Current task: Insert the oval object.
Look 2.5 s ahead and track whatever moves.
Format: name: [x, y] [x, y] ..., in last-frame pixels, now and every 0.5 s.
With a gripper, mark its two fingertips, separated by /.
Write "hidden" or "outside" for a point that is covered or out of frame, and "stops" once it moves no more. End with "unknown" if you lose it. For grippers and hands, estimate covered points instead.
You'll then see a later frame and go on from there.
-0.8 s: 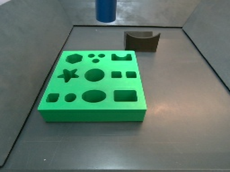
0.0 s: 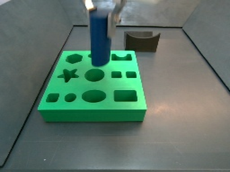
blue oval peg: [100, 38] [101, 66] [102, 69] [96, 73] [89, 77] [92, 78]
robot gripper: [111, 37]/[91, 32] [109, 70]/[92, 61] [108, 73]/[97, 61] [98, 78]/[96, 65] [86, 83]/[90, 69] [91, 84]/[93, 70]

